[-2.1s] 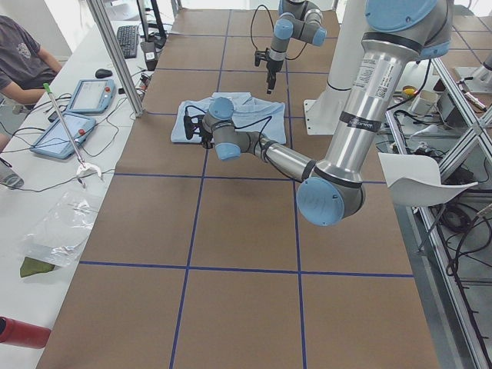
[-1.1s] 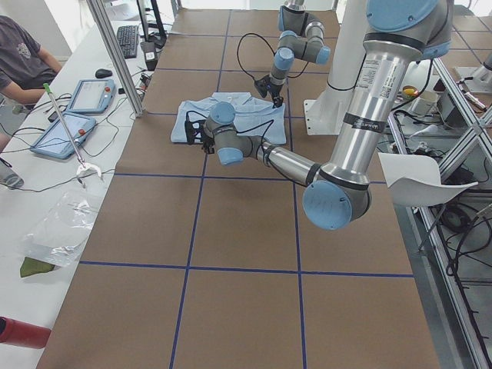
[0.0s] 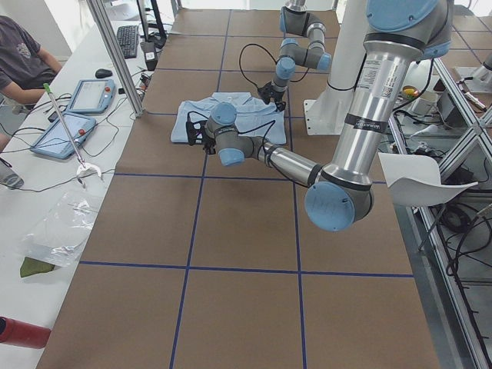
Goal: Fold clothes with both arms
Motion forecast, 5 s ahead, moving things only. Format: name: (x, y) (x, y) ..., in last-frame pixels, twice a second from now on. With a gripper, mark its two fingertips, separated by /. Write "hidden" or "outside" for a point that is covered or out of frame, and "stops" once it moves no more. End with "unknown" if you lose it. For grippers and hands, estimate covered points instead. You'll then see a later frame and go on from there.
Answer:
robot's left gripper: (205, 149)/(203, 142) (205, 147)/(204, 141) (206, 145)/(205, 138) (208, 143)/(207, 136) (208, 140)/(207, 133) stops
robot's right gripper: (276, 111)/(267, 98) (273, 106)/(265, 93) (274, 98)/(266, 86) (270, 96)/(263, 83) (260, 98)/(257, 85) (265, 106)/(273, 97) (270, 107)/(283, 103) (271, 108)/(284, 104) (268, 108)/(281, 105) (270, 110)/(283, 106) (272, 110)/(282, 107)

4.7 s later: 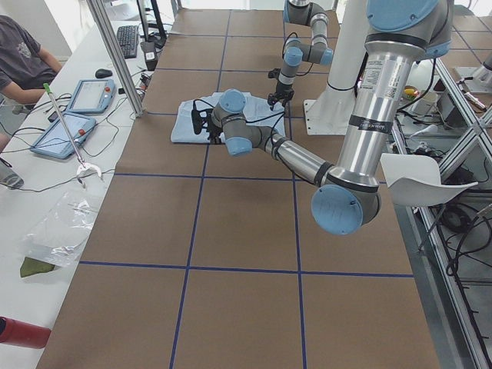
robot's left gripper: (209, 139)/(208, 132) (211, 139)/(210, 132) (212, 139)/(211, 132) (212, 139)/(211, 132) (226, 135)/(223, 128) (261, 139)/(257, 133) (282, 138)/(277, 133) (288, 141)/(283, 135) (290, 142)/(285, 137) (287, 138)/(287, 138) (289, 117)/(288, 117)
robot's right gripper: (271, 110)/(282, 107) (272, 110)/(282, 107) (274, 110)/(279, 108) (276, 107)/(276, 107) (279, 105)/(279, 104) (280, 105)/(280, 104) (280, 105)/(280, 104) (280, 104)/(280, 104) (279, 104)/(279, 104) (279, 103)/(279, 103) (281, 99)/(281, 98)

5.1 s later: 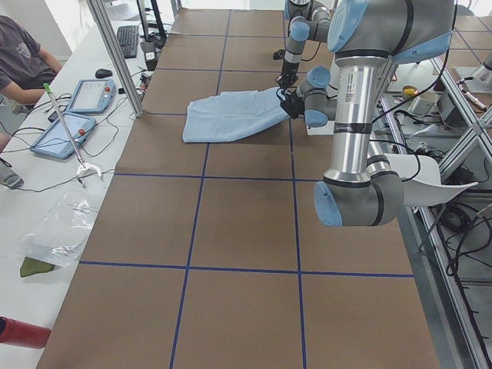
light blue shirt: (234, 116) (232, 116) (229, 117) (226, 117) (221, 117) stops
robot's left gripper: (290, 111)/(289, 111) (280, 93)/(280, 93) (243, 95)/(243, 95) (214, 107)/(214, 107) (194, 121)/(194, 121) (176, 133)/(171, 124) (177, 141)/(173, 129) (186, 164)/(188, 147) (183, 205)/(195, 184) (177, 232)/(193, 210) (191, 249)/(203, 224)
robot's right gripper: (282, 95)/(283, 95) (273, 72)/(274, 72) (239, 73)/(239, 73) (215, 79)/(215, 79) (203, 91)/(204, 91) (181, 82)/(189, 80) (177, 69)/(189, 64) (189, 53)/(197, 47) (203, 30)/(205, 23) (214, 13)/(214, 6) (230, 11)/(230, 3)

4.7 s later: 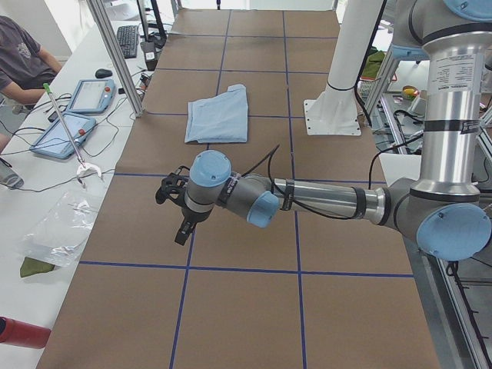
robot's left gripper: (182, 239)/(196, 216) (194, 254)/(205, 228) (190, 255)/(201, 230) (193, 259)/(203, 233) (197, 256)/(207, 231) (195, 252)/(206, 227) stops
robot's right gripper: (219, 11)/(219, 4) (235, 11)/(235, 3) (239, 12)/(240, 5) (241, 13)/(241, 7) stops

